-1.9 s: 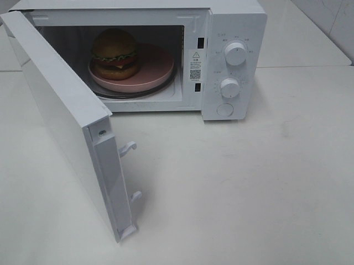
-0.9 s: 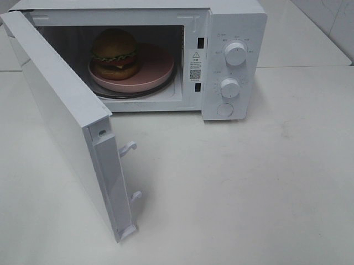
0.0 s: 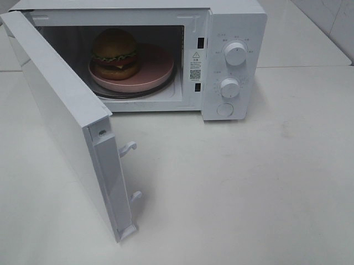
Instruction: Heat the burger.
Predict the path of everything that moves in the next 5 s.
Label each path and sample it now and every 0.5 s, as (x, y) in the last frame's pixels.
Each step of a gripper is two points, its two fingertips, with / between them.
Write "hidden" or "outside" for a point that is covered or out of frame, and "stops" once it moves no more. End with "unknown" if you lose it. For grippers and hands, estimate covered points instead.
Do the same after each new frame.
white microwave door: (69, 120) (69, 120) (69, 120) (69, 120) (69, 120) (73, 118) (94, 103) (112, 80) (113, 70) (113, 68) (113, 67)
left gripper: outside outside outside outside outside (20, 82)/(23, 87) (65, 87)/(68, 91) (106, 69)/(110, 72) (142, 54)/(146, 57) (162, 53)/(166, 55) (165, 63)/(170, 65)

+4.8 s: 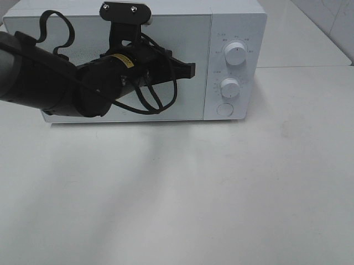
left gripper: (167, 53)/(171, 55) (163, 78)/(169, 81) (158, 104)/(166, 106) (111, 123)/(119, 126) (35, 97)/(44, 99) outside outside outside outside outside outside

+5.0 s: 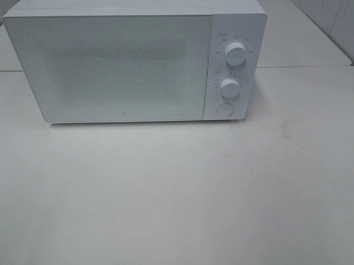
right gripper: outside outside outside (317, 42)/(323, 36) (307, 64)/(333, 68) (272, 80)/(308, 88) (243, 90)/(281, 95) (229, 85)/(265, 88) (220, 85)/(254, 86) (214, 87)/(249, 87) (209, 88)/(245, 88)

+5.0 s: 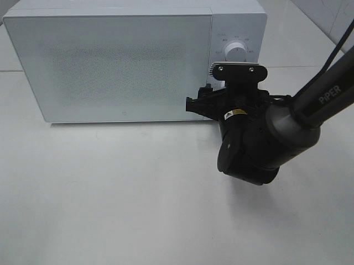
right gripper: (209, 88)/(245, 88) (210, 89)/(245, 89) (208, 84)/(245, 85) (207, 85)/(244, 85) (212, 85)/(242, 86) (219, 86)/(239, 88) (221, 83)/(238, 91) (223, 81)/(237, 94) (226, 80)/(234, 96) (228, 79)/(231, 97) (231, 79)/(227, 97)

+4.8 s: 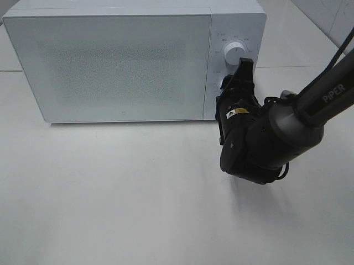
right gripper: (230, 79)/(228, 97) (233, 79)/(226, 96) (233, 79)/(226, 96) (223, 74)/(218, 107) (219, 71)/(224, 112) (207, 85)/(221, 109) (215, 147)/(230, 145) (277, 208)/(302, 179) outside outside outside

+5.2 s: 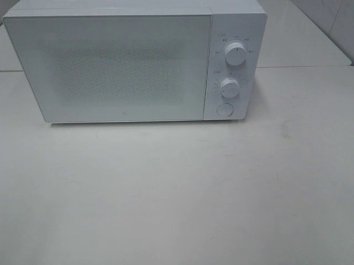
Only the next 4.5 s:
right gripper: outside outside outside (338, 49)/(343, 39) (318, 50)/(324, 42) (313, 67)/(320, 63) (279, 92)/(287, 90) (242, 115)/(250, 118) (240, 109)/(249, 110) (253, 112)/(254, 121)

